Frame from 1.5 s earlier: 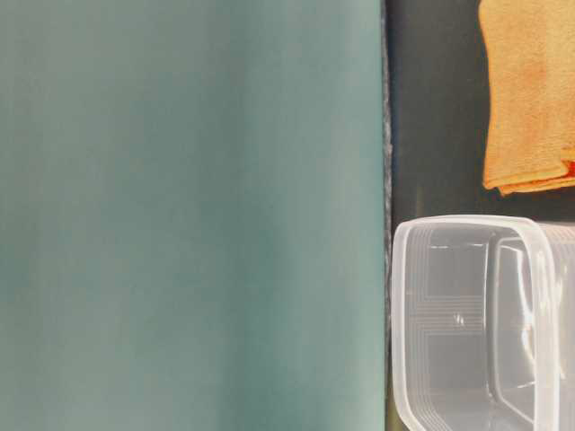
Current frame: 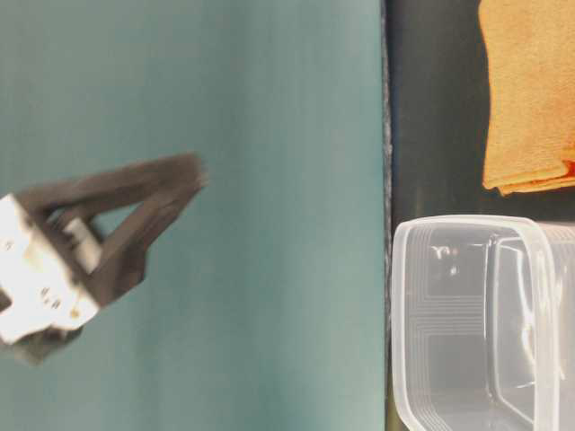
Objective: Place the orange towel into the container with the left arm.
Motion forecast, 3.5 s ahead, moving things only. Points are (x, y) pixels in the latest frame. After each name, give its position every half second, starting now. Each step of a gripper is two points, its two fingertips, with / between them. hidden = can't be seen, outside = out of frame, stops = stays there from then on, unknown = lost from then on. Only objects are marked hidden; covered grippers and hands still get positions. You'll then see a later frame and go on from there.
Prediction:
orange towel: (531, 94) (531, 94) (531, 94) (524, 90) (462, 140) (344, 277) (366, 324) (489, 324)
robot gripper: (199, 162)/(205, 178) (408, 101)/(410, 103) (573, 54)/(573, 45) (541, 54)/(540, 47) (438, 113)/(435, 107) (314, 283)/(310, 274) (338, 348)/(333, 338) (342, 359)/(320, 331)

